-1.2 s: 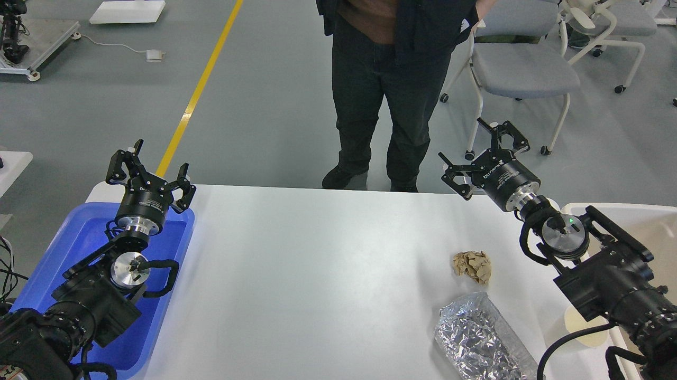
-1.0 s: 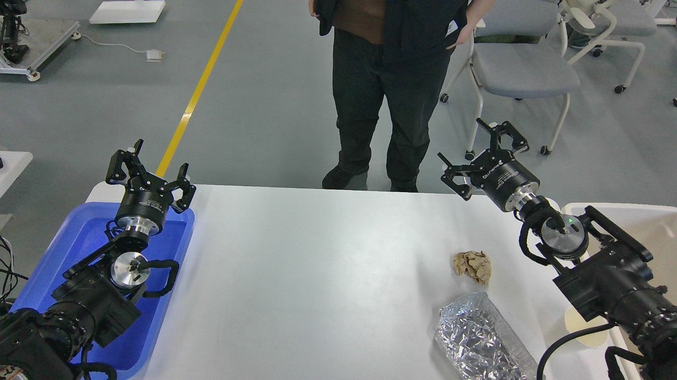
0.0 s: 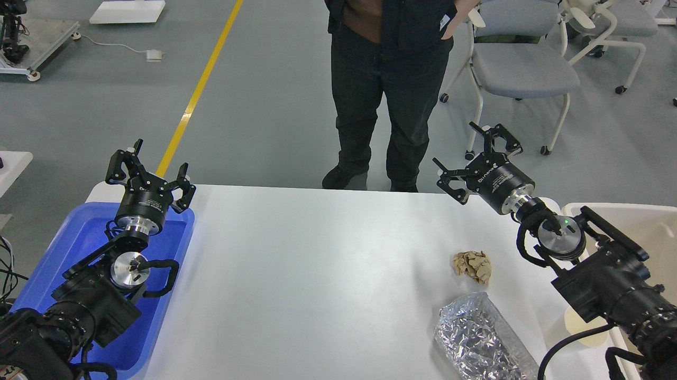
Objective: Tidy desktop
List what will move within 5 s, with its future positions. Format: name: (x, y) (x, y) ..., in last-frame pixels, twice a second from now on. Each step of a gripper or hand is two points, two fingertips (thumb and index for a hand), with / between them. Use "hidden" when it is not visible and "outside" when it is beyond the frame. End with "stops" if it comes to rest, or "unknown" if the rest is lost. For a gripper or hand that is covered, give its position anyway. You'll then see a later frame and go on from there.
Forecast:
hand on the right: (453, 20)/(442, 38) (459, 19)/(450, 37) (465, 16)/(458, 33) (468, 15)/(462, 31) (467, 15)/(460, 32) stops
robot's right gripper: (473, 124)/(439, 155) (479, 114)/(448, 150) (487, 127)/(474, 170) (506, 153)/(516, 191) (527, 194)/(551, 221) (553, 253)/(587, 265) (575, 294)/(613, 293) (583, 304)/(622, 300) (585, 311)/(624, 308) (575, 316)/(605, 313) (582, 318)/(582, 318)

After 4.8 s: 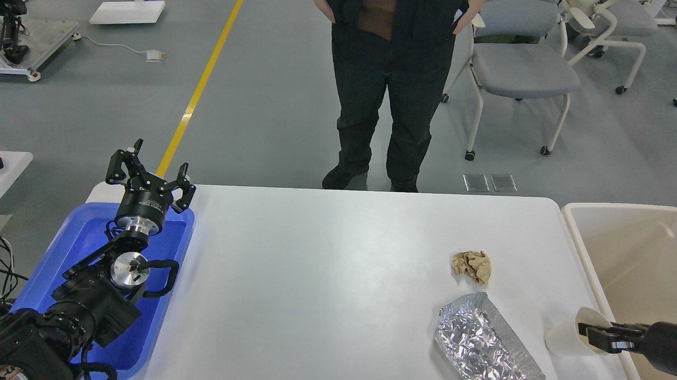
white paper cup: (577, 334) (582, 322) (603, 284) (643, 225) (658, 215) (673, 207) (667, 262) (662, 289) hidden hidden hidden
robot's right gripper: (583, 318)/(583, 318) (580, 314)/(580, 314) (601, 275)/(601, 275) (646, 209)/(646, 209) outside outside outside outside/(676, 327) outside outside/(635, 172) (602, 116)/(553, 141)

